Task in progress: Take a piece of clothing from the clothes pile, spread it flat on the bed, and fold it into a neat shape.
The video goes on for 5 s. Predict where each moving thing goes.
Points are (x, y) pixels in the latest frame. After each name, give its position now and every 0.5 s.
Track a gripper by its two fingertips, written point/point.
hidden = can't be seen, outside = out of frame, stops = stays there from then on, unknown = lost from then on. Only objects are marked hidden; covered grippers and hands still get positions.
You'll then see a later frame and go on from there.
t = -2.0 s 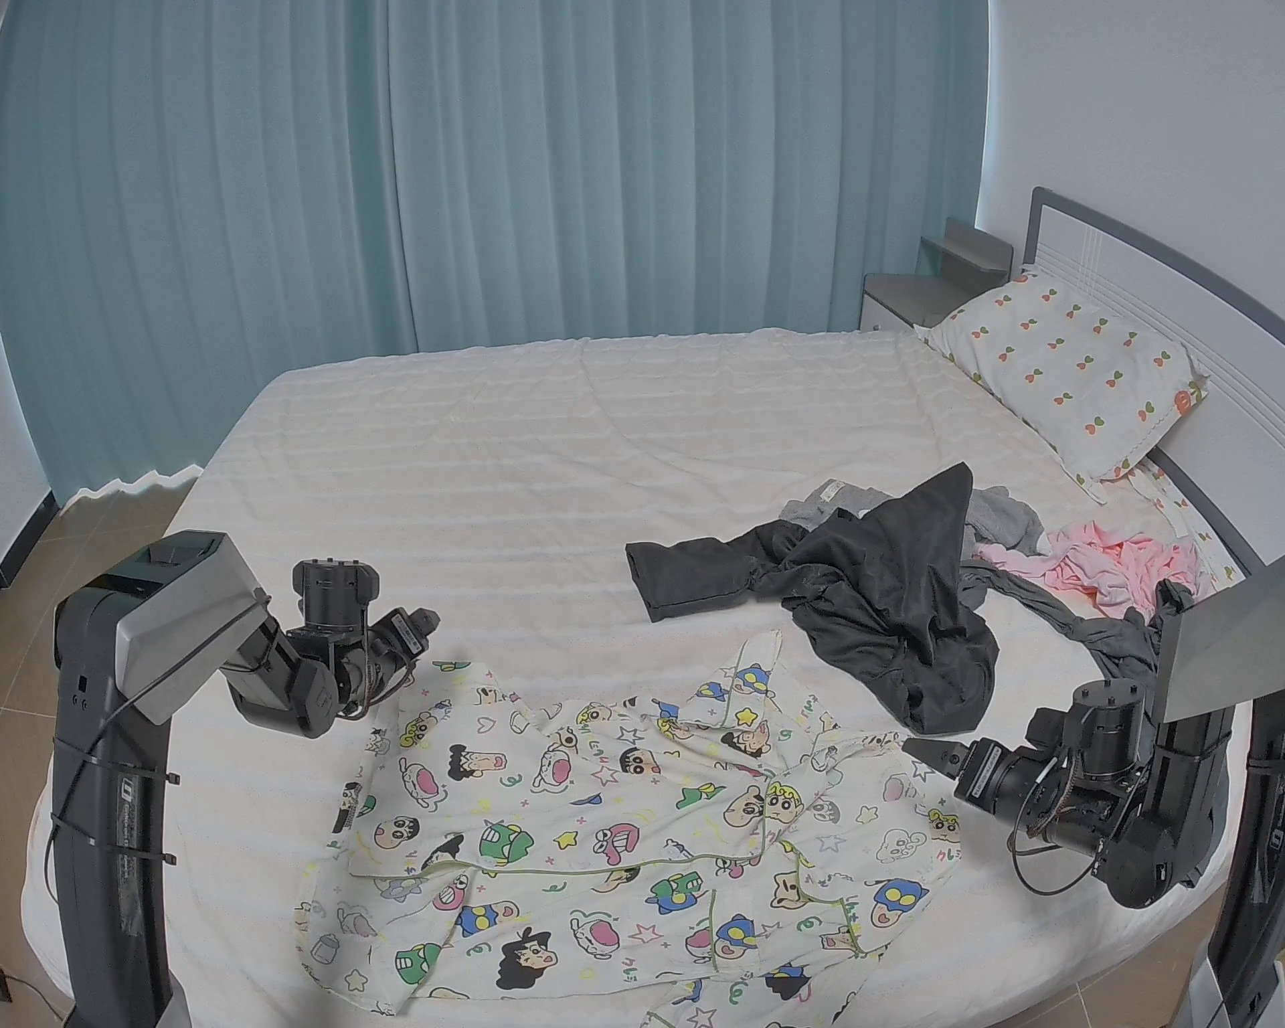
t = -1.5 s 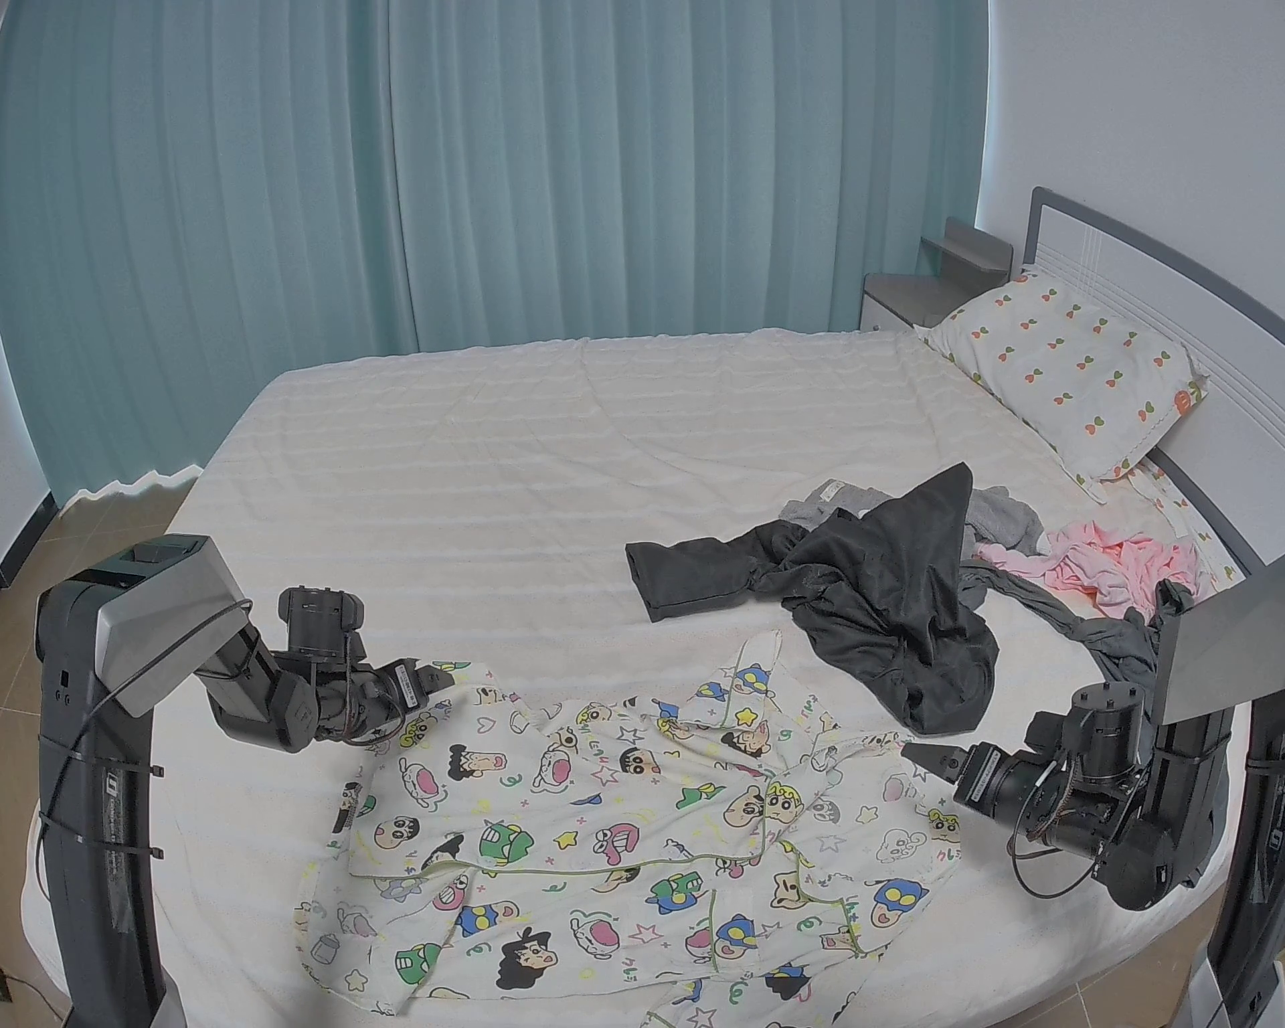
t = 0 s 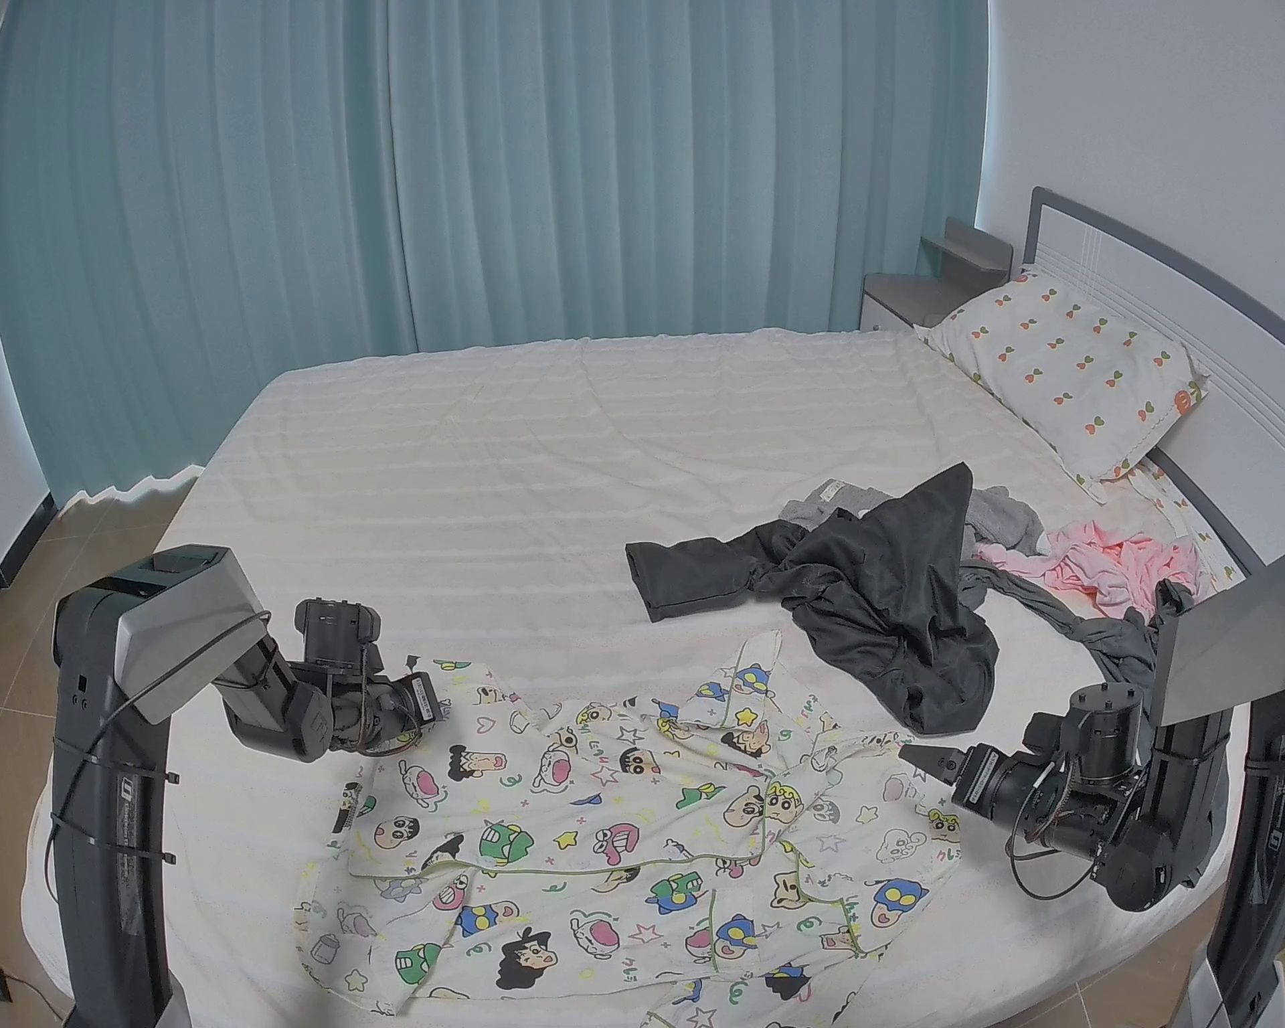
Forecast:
robot's left gripper: (422, 709)/(426, 707) (380, 714)/(435, 691) (393, 720)/(460, 694) (409, 705)/(412, 704) (381, 676)/(384, 675) (340, 679)/(390, 656) (322, 727)/(386, 703) (330, 773)/(398, 769) (353, 796)/(424, 798) (342, 803)/(415, 812) (373, 807)/(384, 808)

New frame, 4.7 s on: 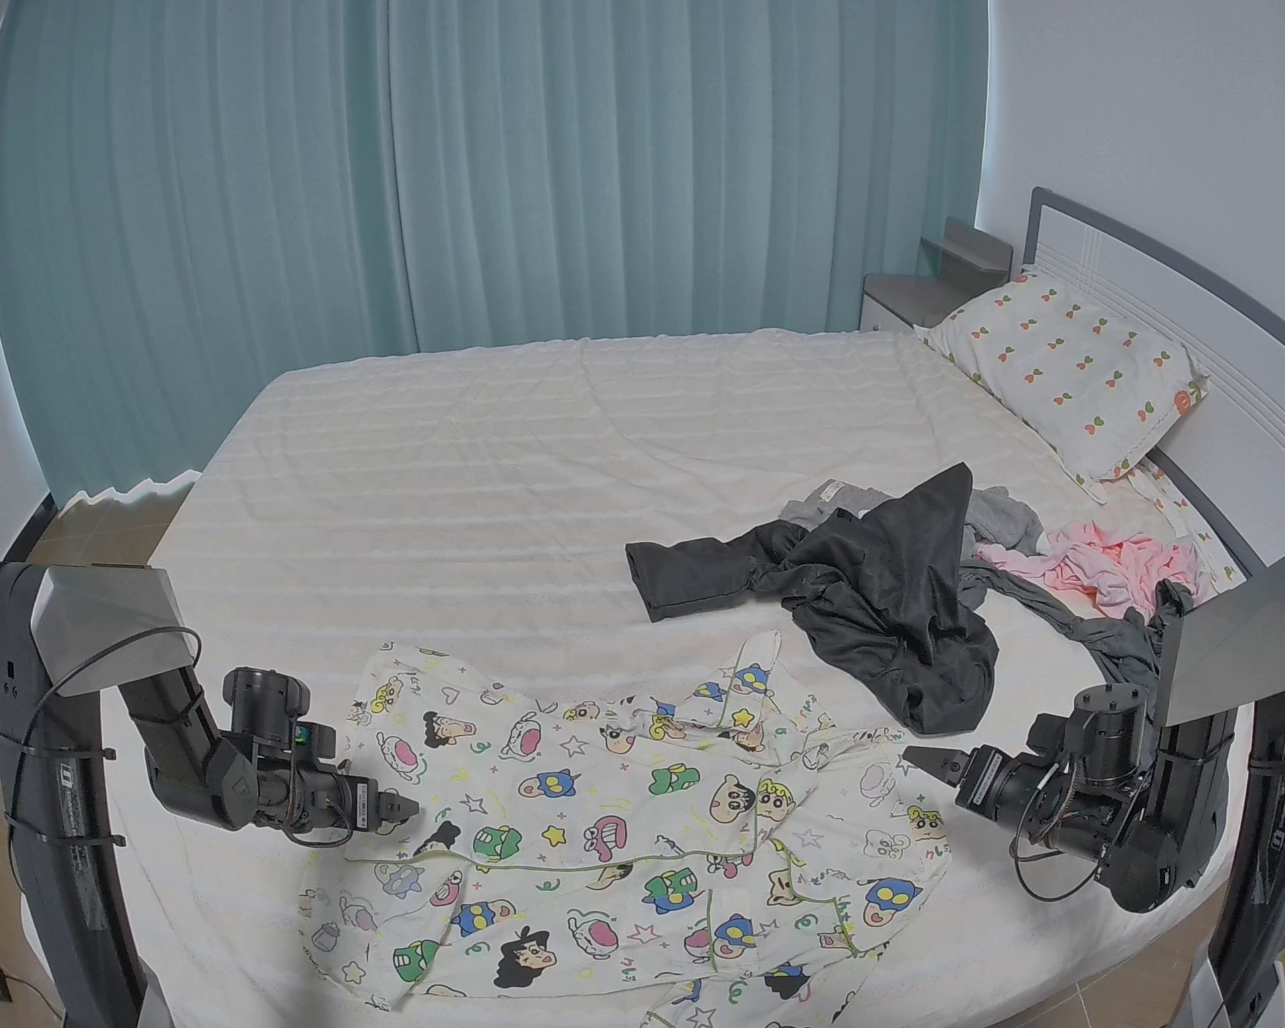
robot's left gripper: (341, 800)/(414, 809) (372, 806)/(376, 806) (338, 792)/(341, 792) (311, 801)/(314, 801) (279, 824)/(346, 809) (291, 821)/(328, 760) (309, 827)/(337, 758) (311, 845)/(338, 778) stops
robot's right gripper: (909, 752)/(964, 782) (909, 752)/(964, 782) (908, 752)/(964, 782) (908, 752)/(963, 782) (909, 754)/(964, 785) (914, 745)/(969, 777) (918, 690)/(968, 729) (862, 674)/(919, 711) (783, 654)/(847, 691) (712, 678)/(780, 709) (681, 711)/(753, 739)

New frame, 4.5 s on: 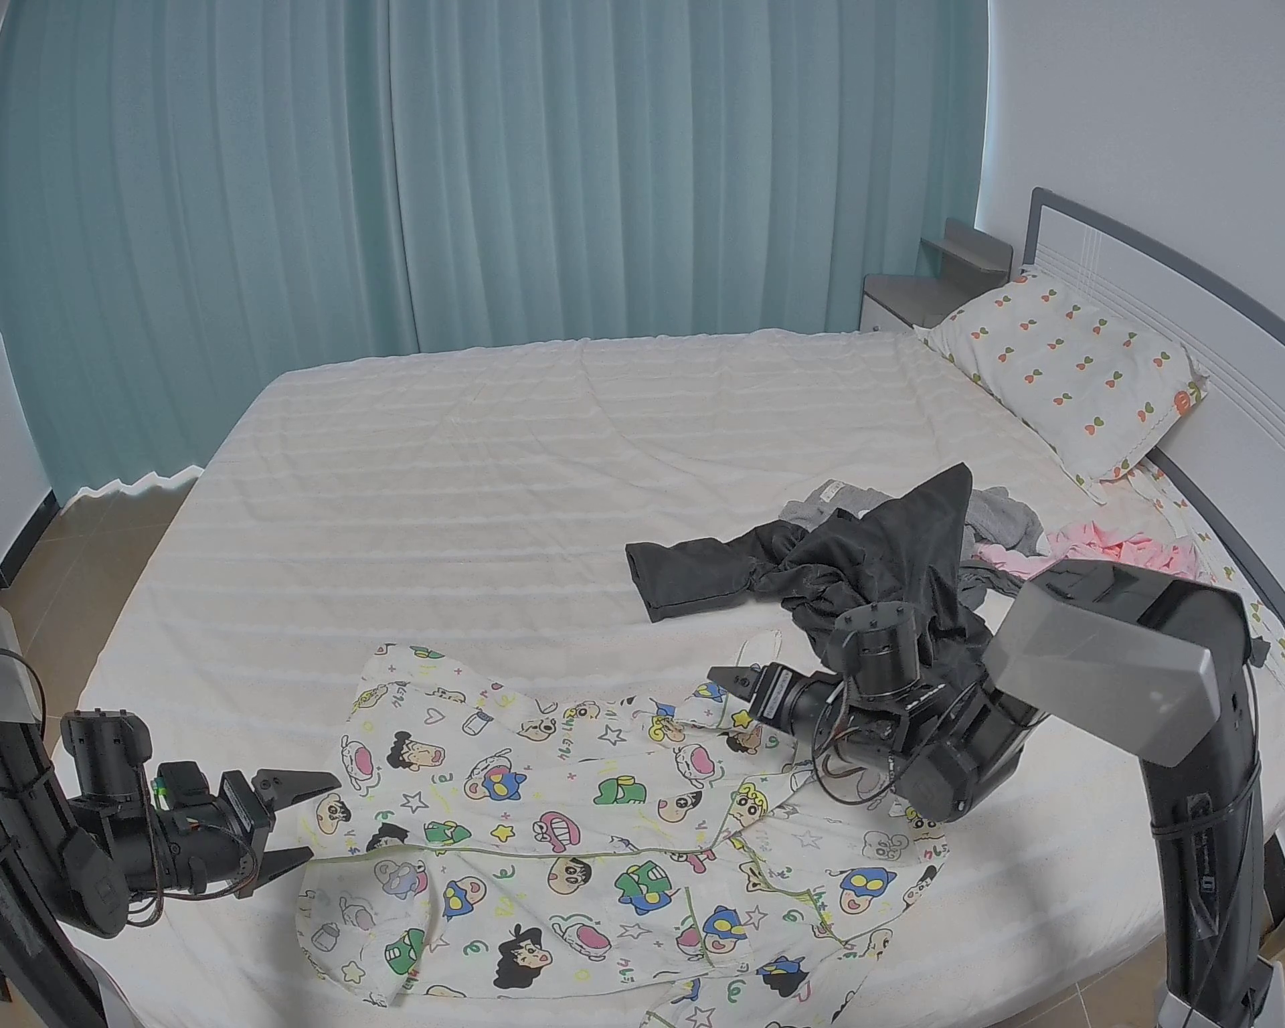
robot's right gripper: (712, 678)/(780, 709) (681, 711)/(753, 739) (662, 624)/(728, 657) (677, 559)/(739, 595) (776, 646)/(837, 669) (765, 665)/(825, 688) (753, 673)/(813, 696) (778, 683)/(782, 684) (824, 652)/(826, 653) (859, 645)/(861, 647) (885, 668)/(887, 669)

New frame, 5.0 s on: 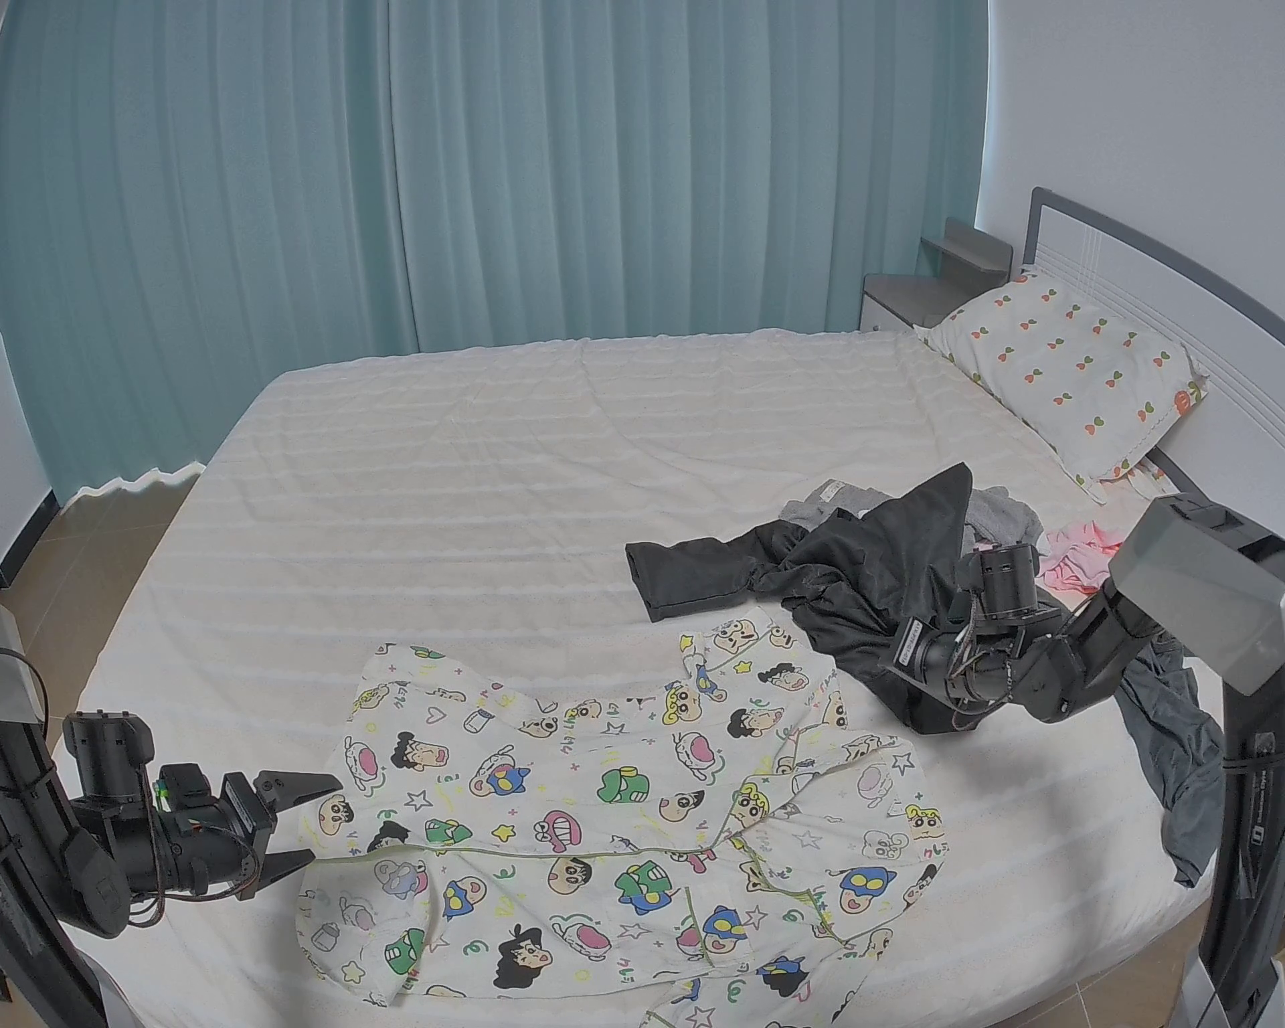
cartoon-print pajama shirt: (620, 827) (620, 823) (621, 809) (622, 777) (620, 775) stops
robot's left gripper: (311, 853)/(336, 786) (310, 853)/(335, 785) (313, 853)/(340, 787) (337, 878)/(393, 826) (371, 906)/(442, 866) (384, 893)/(453, 848) (388, 866)/(391, 863) (339, 793)/(341, 790) (303, 792)/(306, 790) (308, 783)/(311, 781) (282, 806)/(335, 759)
robot's right gripper: (885, 668)/(887, 669) (925, 724)/(928, 726) (965, 771)/(968, 772) (983, 756)/(985, 758) (1004, 731)/(1006, 733) stops

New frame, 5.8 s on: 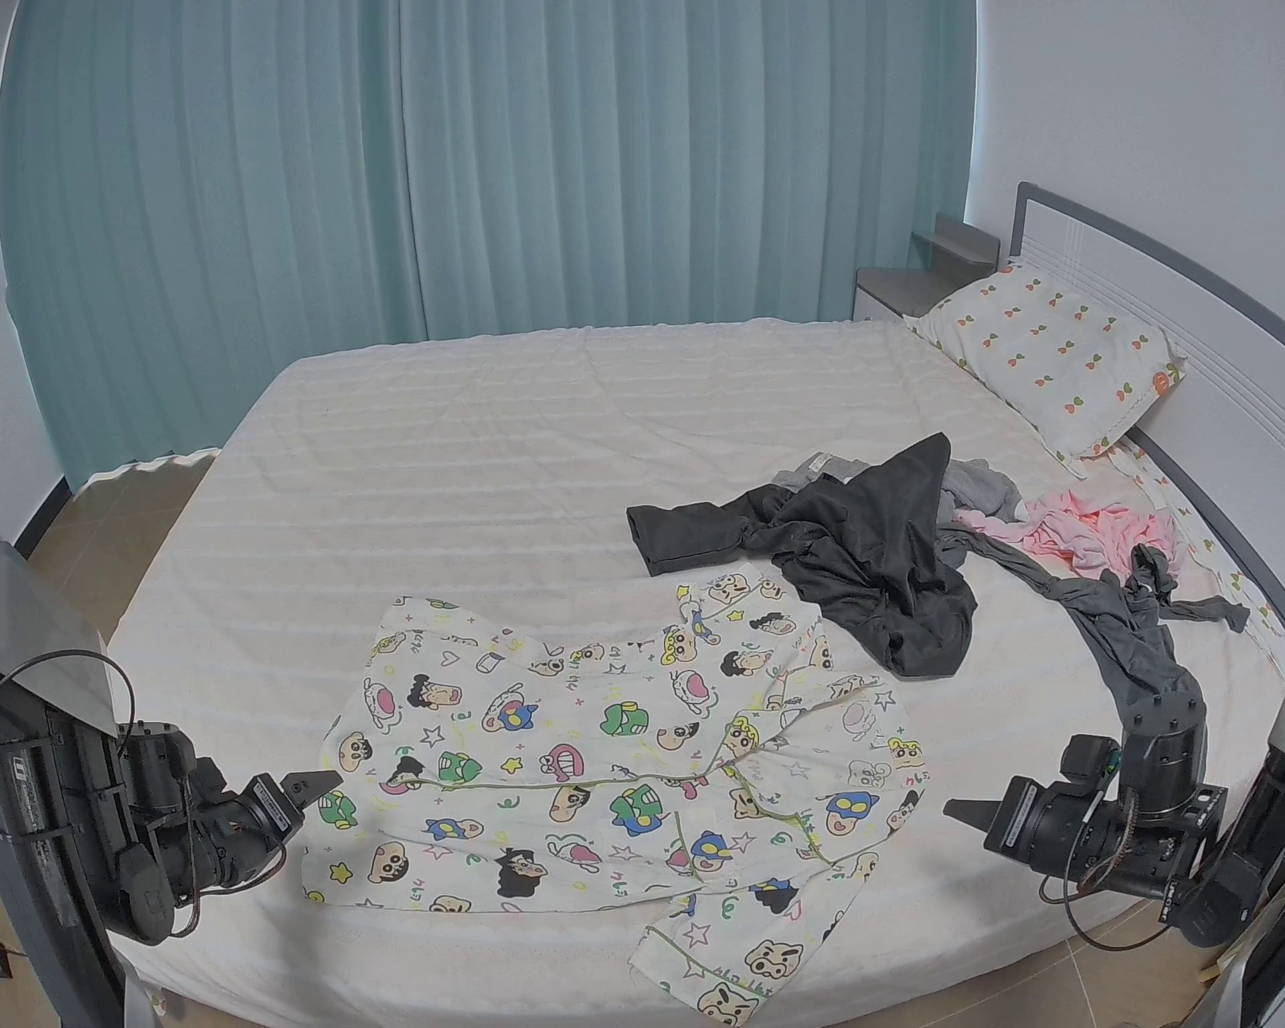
cartoon-print pajama shirt: (612, 769) (615, 739) (616, 721) stops
robot's left gripper: (292, 832)/(338, 782) (307, 841)/(352, 791) (316, 851)/(362, 803) stops
robot's right gripper: (944, 805)/(946, 806) (862, 836)/(865, 837) (775, 880)/(847, 877) (756, 889)/(829, 881) (723, 900)/(797, 888) (778, 891)/(781, 891) (810, 906)/(814, 905) (836, 946)/(839, 945) (765, 932)/(842, 913) (726, 929)/(797, 908) (768, 903)/(777, 901)

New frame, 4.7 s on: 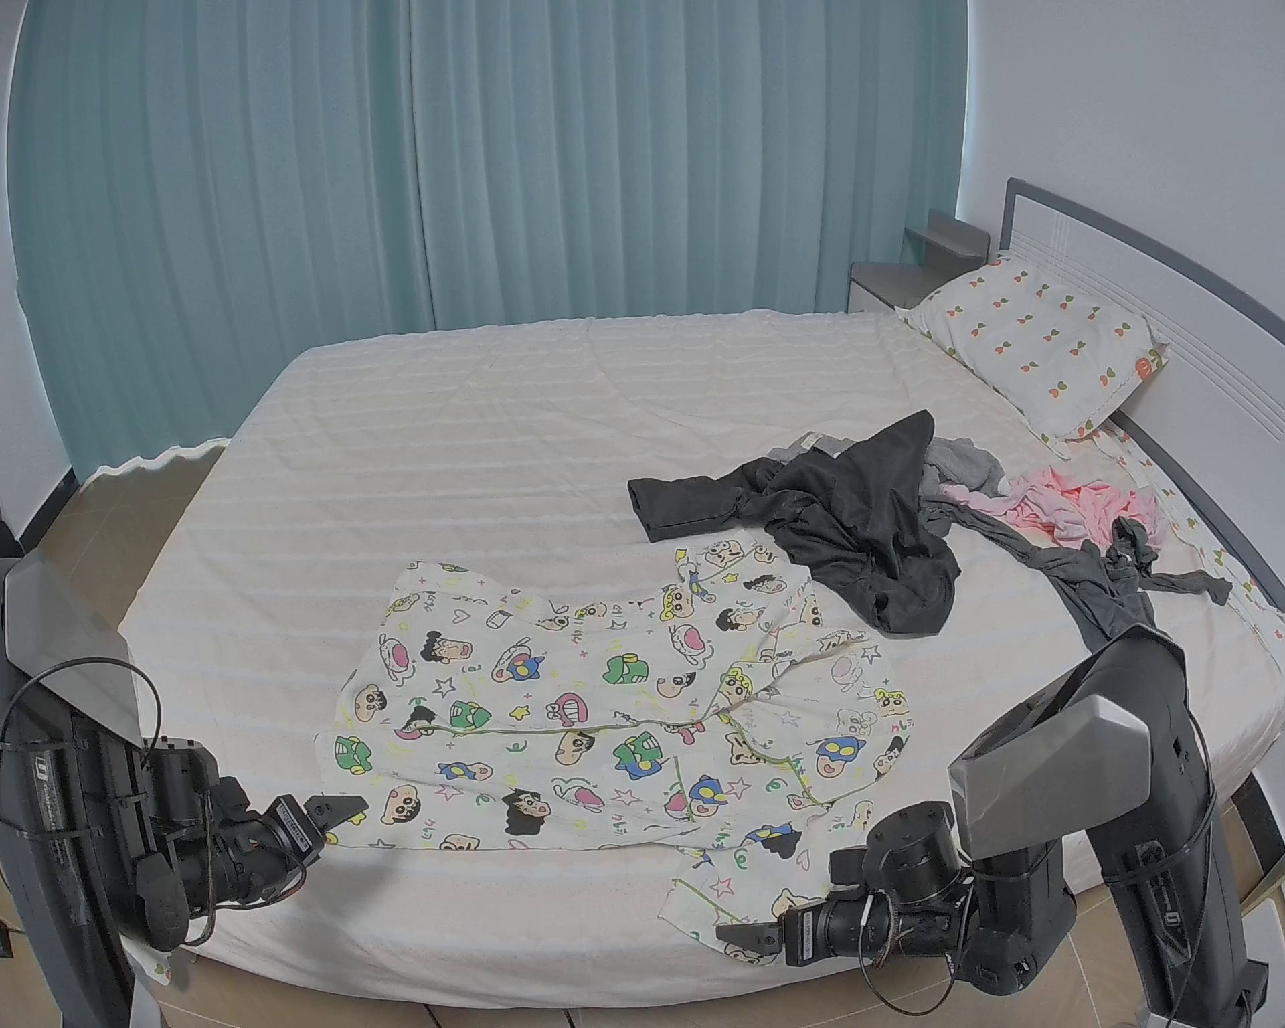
robot's left gripper: (315, 856)/(362, 807) (314, 856)/(361, 807) (311, 864)/(360, 815) (306, 857)/(358, 812) (295, 840)/(360, 814) (323, 828)/(395, 812) (351, 825)/(369, 821) (345, 867)/(349, 867) (323, 870)/(333, 870) (291, 879)/(364, 863) (323, 868)/(369, 816)
robot's right gripper: (724, 925)/(795, 907) (773, 897)/(776, 896) (795, 909)/(798, 909) (839, 920)/(841, 919) (840, 923)/(843, 923) (839, 929)/(842, 928) (838, 932)/(841, 931) (838, 937)/(841, 936) (840, 946)/(843, 945) (849, 950)/(852, 949) (832, 888)/(896, 879)

